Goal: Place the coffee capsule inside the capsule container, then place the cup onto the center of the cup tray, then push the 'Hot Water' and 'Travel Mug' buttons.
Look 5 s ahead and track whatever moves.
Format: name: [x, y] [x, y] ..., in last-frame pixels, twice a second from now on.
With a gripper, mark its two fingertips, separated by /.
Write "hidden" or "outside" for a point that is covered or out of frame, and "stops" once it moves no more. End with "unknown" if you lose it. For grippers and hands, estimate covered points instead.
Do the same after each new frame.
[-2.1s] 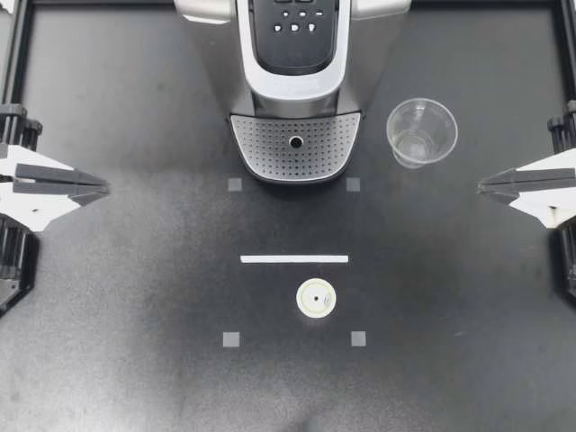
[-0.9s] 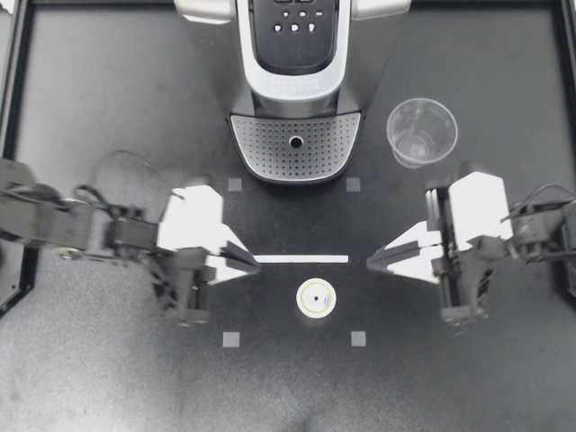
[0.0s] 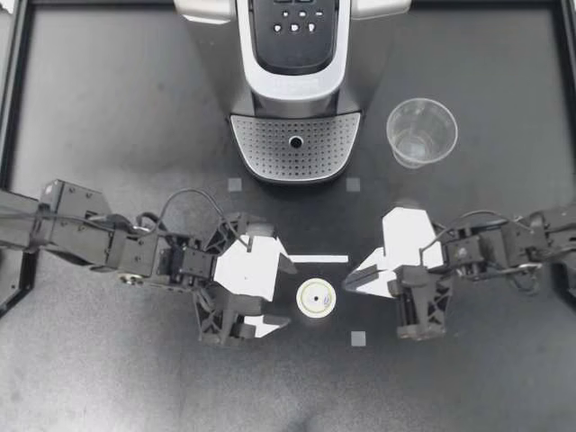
white coffee capsule: [316, 298] [316, 298] [316, 298] [316, 298] [316, 298] [316, 297] [305, 295] [293, 293] stops
silver and black coffee machine lid: [293, 45] [293, 45] [293, 45] [293, 45] [293, 45] [293, 45] [293, 45] [293, 45] [293, 44] [293, 41] [293, 29]
robot's left gripper: [300, 266]/[291, 332] [309, 261]/[302, 326] [316, 265]/[308, 329] [325, 270]/[318, 334] [328, 272]/[320, 335] [331, 282]/[326, 324] [320, 283]/[316, 323] [302, 276]/[299, 317] stops
robot's right gripper: [348, 284]/[348, 281] [341, 288]/[341, 285] [340, 290]/[340, 287] [335, 291]/[335, 288] [337, 291]/[337, 288] [337, 291]/[337, 288] [335, 279]/[335, 276] [328, 148]/[329, 146] [315, 110]/[316, 108] [314, 87]/[315, 84] [331, 21]/[332, 19]

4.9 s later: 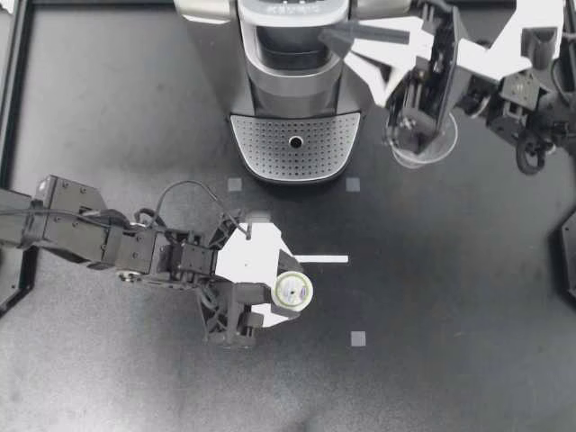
white coffee capsule: [292, 292] [293, 292] [296, 291] [310, 279] [301, 190] [290, 109] [294, 90] [297, 89] [294, 89] [295, 85] [295, 81]
silver and black coffee machine lid: [293, 31] [293, 23] [293, 11] stops
robot's left gripper: [305, 276]/[301, 317] [306, 276]/[303, 317] [309, 276]/[305, 317] [324, 266]/[317, 311] [315, 171]/[302, 226] [303, 84]/[295, 136] [306, 69]/[301, 119] [308, 66]/[303, 116] [308, 54]/[300, 126] [309, 53]/[302, 130] [300, 80]/[295, 158]
robot's right gripper: [330, 32]/[331, 29] outside outside outside outside outside outside outside outside outside outside

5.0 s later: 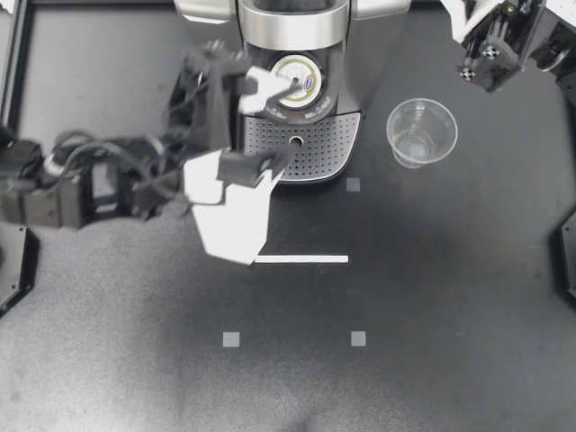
silver and black coffee machine lid: [293, 9] [293, 9] [293, 11] [293, 19] [293, 29] [293, 37] [293, 44] stops
robot's left gripper: [300, 80]/[295, 158] [259, 136]/[261, 219] [226, 170]/[225, 251] [215, 170]/[213, 251] [214, 170]/[213, 251] [216, 172]/[215, 252] [215, 174]/[214, 253] [213, 176]/[213, 255] [209, 169]/[213, 245] [208, 172]/[211, 247] [207, 175]/[210, 249]
robot's right gripper: outside outside outside outside outside [335, 12]/[336, 9] [351, 36]/[352, 33] [460, 88]/[461, 87] [474, 121]/[478, 120] [454, 133]/[476, 132] [447, 137]/[471, 137]

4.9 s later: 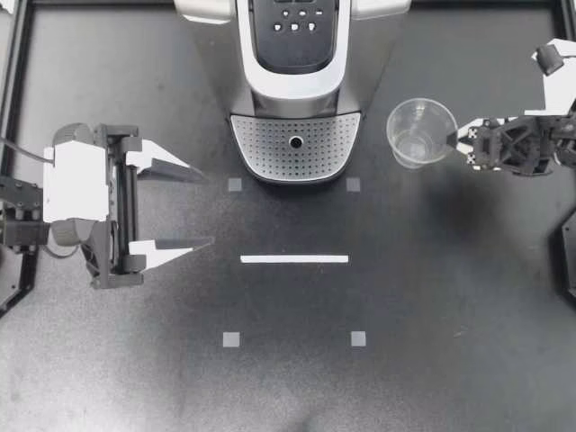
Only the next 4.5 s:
clear plastic cup: [421, 133] [421, 134] [412, 147] [383, 148] [341, 142] [306, 137] [301, 133] [300, 130] stops
robot's left gripper: [208, 175]/[211, 249] [207, 176]/[209, 250] [207, 177]/[209, 250] [207, 177]/[209, 250] [207, 178]/[209, 252] [205, 180]/[207, 254] [204, 185]/[204, 258] stops
robot's right gripper: [448, 137]/[472, 137] [447, 139]/[465, 138] [453, 130]/[461, 130] [420, 136]/[424, 137] [370, 126]/[374, 127] [339, 119]/[343, 120] [337, 115]/[341, 116] [332, 113]/[337, 114] [321, 110]/[339, 114] [350, 114]/[367, 118]

